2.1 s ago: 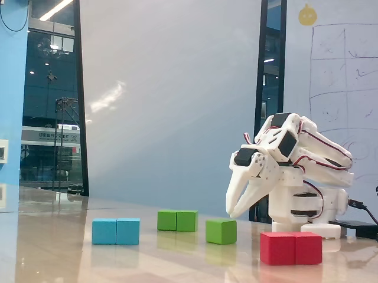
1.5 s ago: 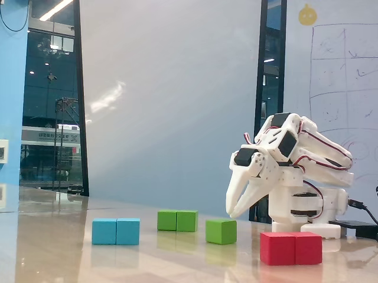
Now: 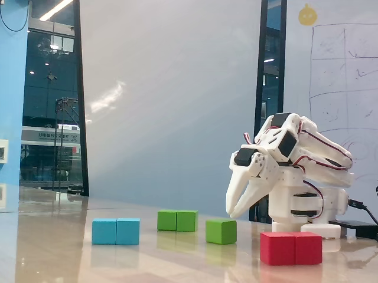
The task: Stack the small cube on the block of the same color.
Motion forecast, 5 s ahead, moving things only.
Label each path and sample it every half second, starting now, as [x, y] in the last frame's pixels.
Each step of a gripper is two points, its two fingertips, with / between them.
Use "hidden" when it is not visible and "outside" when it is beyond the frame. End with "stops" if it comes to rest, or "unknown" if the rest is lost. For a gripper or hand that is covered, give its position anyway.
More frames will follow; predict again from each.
gripper: [232, 216]/[232, 216] [232, 216]/[232, 216] [232, 216]/[232, 216] [230, 196]/[230, 196] [211, 159]/[211, 159] [225, 190]/[225, 190] [227, 197]/[227, 197] [229, 205]/[214, 207] [232, 211]/[211, 216] [226, 217]/[206, 221] [227, 219]/[207, 224]

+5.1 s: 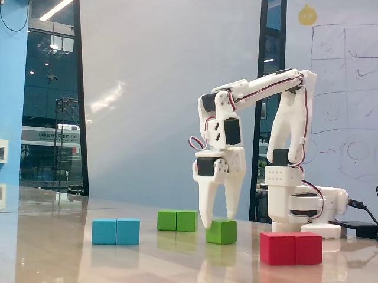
small green cube: [221, 232] [221, 232] [219, 232] [219, 231] [191, 205] [165, 177] [164, 185] [168, 197] [169, 201] stops
gripper: [229, 222]/[210, 228] [231, 232]/[212, 239] [227, 235]/[207, 241] [227, 235]/[213, 239] [200, 214]/[184, 214] [164, 174]/[148, 170] [171, 191]/[155, 189] [176, 202]/[160, 202] [177, 206]/[161, 207] [179, 206]/[156, 208] [182, 205]/[154, 209]

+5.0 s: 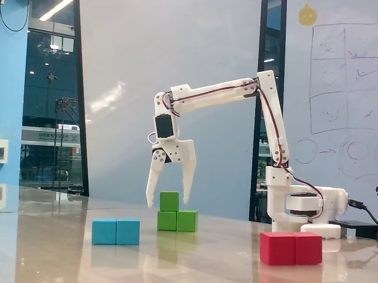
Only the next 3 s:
gripper: [182, 205]/[154, 209] [176, 201]/[146, 202] [178, 181]/[164, 176] [210, 204]/[210, 204] [217, 218]/[217, 218] [228, 213]/[228, 213] [230, 215]/[230, 215]

